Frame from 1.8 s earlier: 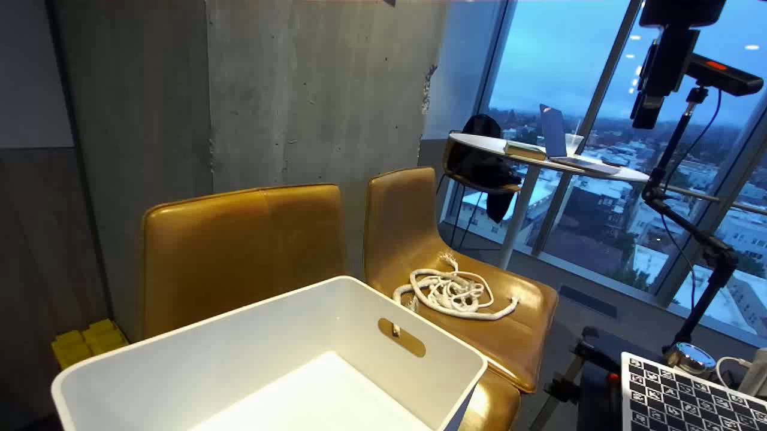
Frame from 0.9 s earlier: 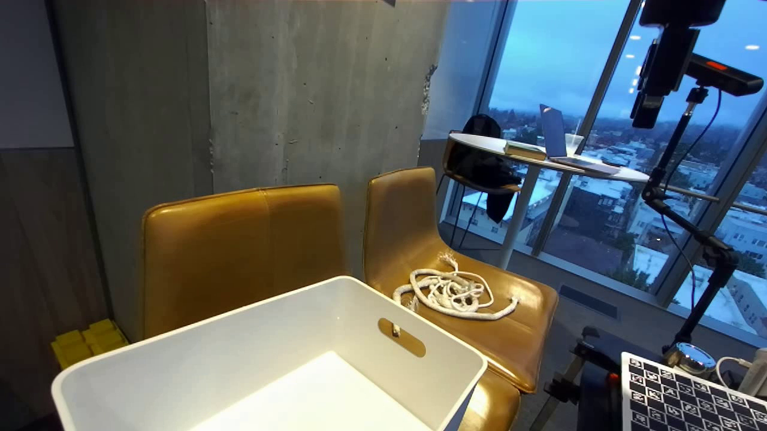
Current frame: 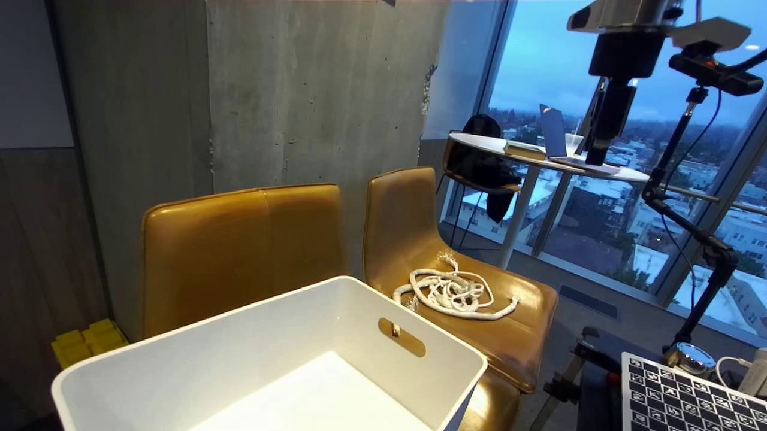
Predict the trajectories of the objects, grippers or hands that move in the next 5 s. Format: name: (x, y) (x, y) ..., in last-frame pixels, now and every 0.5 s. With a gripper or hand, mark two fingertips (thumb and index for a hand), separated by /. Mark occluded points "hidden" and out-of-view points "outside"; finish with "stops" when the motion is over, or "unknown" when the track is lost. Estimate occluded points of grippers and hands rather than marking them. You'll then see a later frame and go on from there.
gripper: (591, 151)/(593, 164) (570, 198)/(578, 213) (561, 229)/(573, 248) (549, 256)/(562, 281) (541, 272)/(552, 299) (531, 279)/(541, 306) (523, 294)/(534, 321) (510, 300)/(520, 327) (499, 306)/(510, 333) (501, 311)/(507, 328) (511, 318)/(512, 320)

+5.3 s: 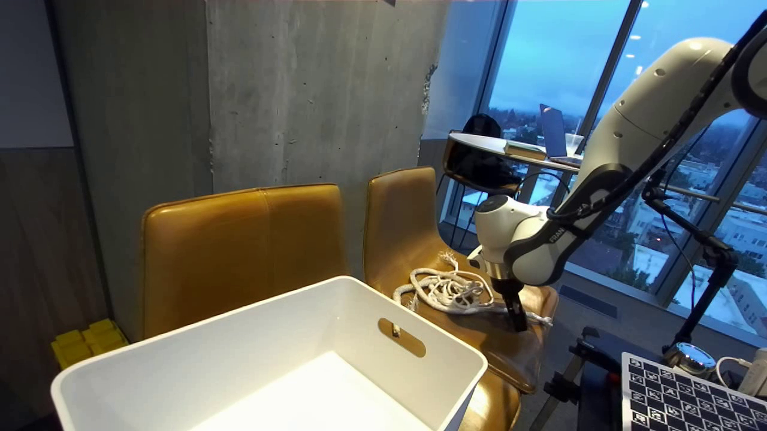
thick braided white rope: (466, 298) (468, 297) (467, 277) (475, 239) (464, 193) (425, 163) (381, 144) (357, 150) (353, 181) (308, 396) (308, 395)
gripper: (516, 320)/(516, 320) (520, 318)/(520, 318) (512, 273)/(512, 273) (516, 201)/(516, 201) (514, 134)/(514, 134) (494, 45)/(494, 45) outside outside (420, 58)/(420, 58) (419, 118)/(423, 139) (470, 180)/(479, 216)

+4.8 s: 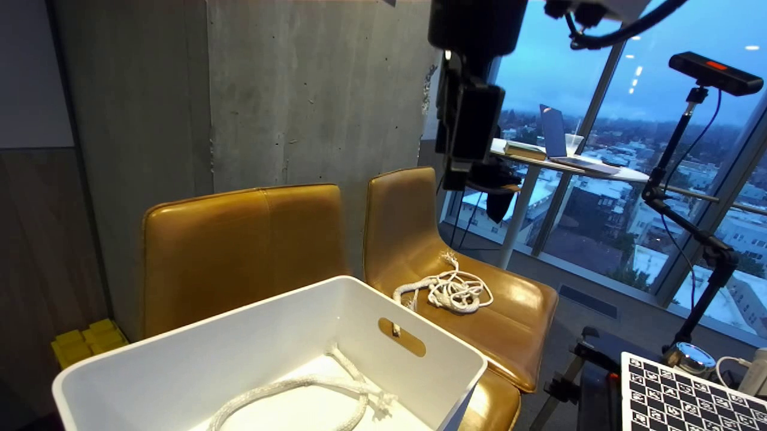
thick twisted white rope: (434, 297) (434, 297) (434, 297) (434, 297) (434, 297) (434, 297) (434, 297) (434, 297) (434, 297) (439, 296) (440, 280)
human hand: outside outside outside (753, 296)/(763, 315) (753, 304)/(763, 325) (754, 315)/(762, 339) (755, 325)/(761, 347) (756, 336)/(759, 355) outside outside outside
gripper: (444, 153)/(452, 186) (495, 200)/(505, 229) (495, 209)/(511, 235) (464, 233)/(483, 257) (426, 245)/(443, 267) (404, 259)/(421, 281) (391, 271)/(409, 294) (394, 278)/(407, 294) (402, 290)/(405, 294) (415, 293)/(415, 293) (426, 264)/(426, 264)

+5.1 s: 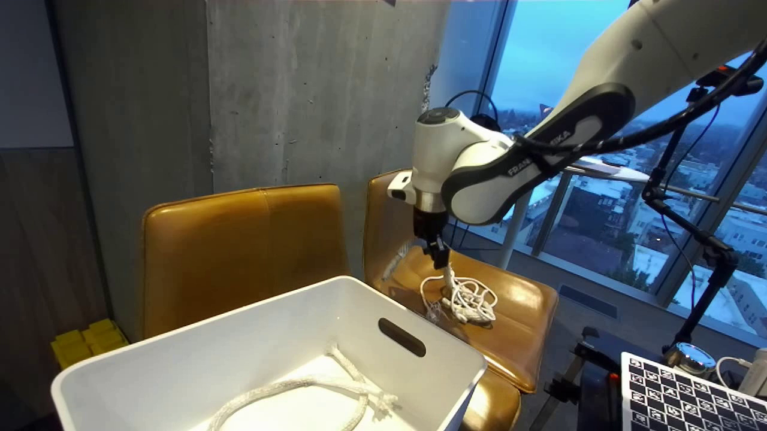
thick twisted white rope: (440, 278) (442, 241) (462, 190) (484, 138) (509, 171) (539, 207) (521, 192) (501, 173) (481, 154) (402, 166) (336, 183)
thin white cord: (461, 298) (454, 301) (452, 300) (452, 298) (453, 298) (455, 316) stops
gripper: (428, 258)/(428, 258) (436, 197)/(436, 197) (451, 105)/(451, 105) outside outside (542, 124)/(542, 124) (550, 153)/(550, 153) (543, 124)/(543, 124) (500, 14)/(500, 14) outside (328, 49)/(328, 49)

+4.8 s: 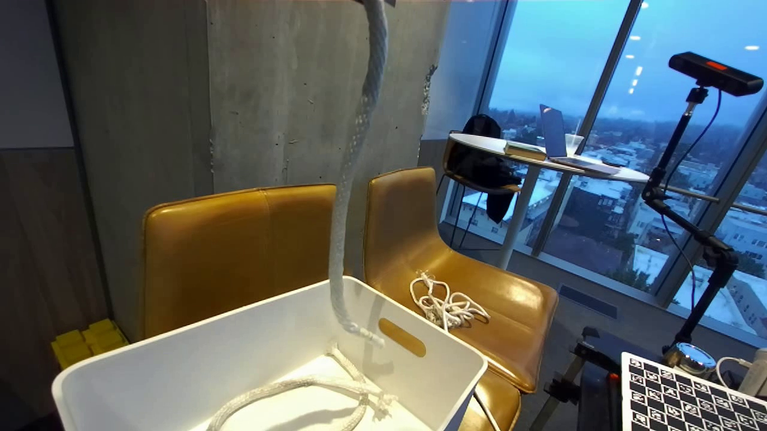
thick twisted white rope: (355, 174) (309, 196) (310, 270) (328, 391) (330, 400) stops
gripper: (355, 19)/(355, 19) (315, 115)/(315, 115) (337, 209)/(336, 209) (354, 219)/(345, 245) (409, 222)/(401, 263) (464, 236)/(459, 267) (498, 254)/(494, 279) (504, 259)/(499, 281) (473, 237)/(465, 257) (443, 257)/(434, 279) (435, 271)/(424, 293)

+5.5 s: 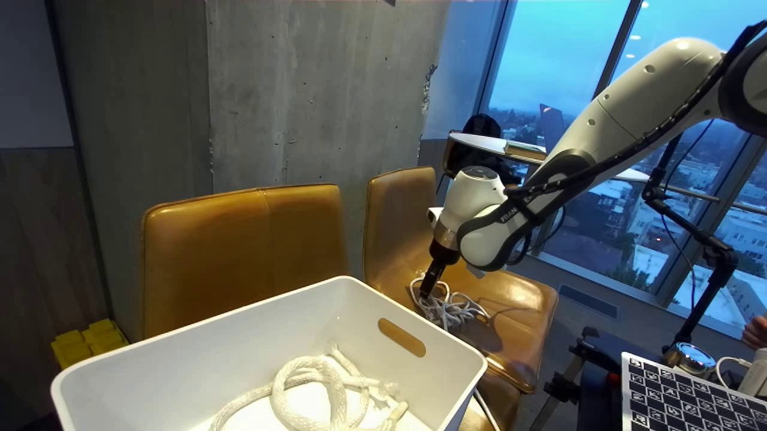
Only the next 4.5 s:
human hand: (760, 317)/(765, 333) (753, 317)/(763, 335) (752, 317)/(762, 335) (746, 319)/(760, 339) (740, 321)/(758, 343) (746, 315)/(762, 336) (762, 309)/(765, 324) outside outside outside
gripper: (436, 275)/(424, 296) (437, 279)/(425, 299) (435, 274)/(422, 293) (436, 277)/(423, 295) (442, 285)/(430, 301) (441, 288)/(436, 294) (430, 281)/(430, 281) (428, 265)/(428, 265) (432, 224)/(432, 224) (445, 159)/(445, 159)

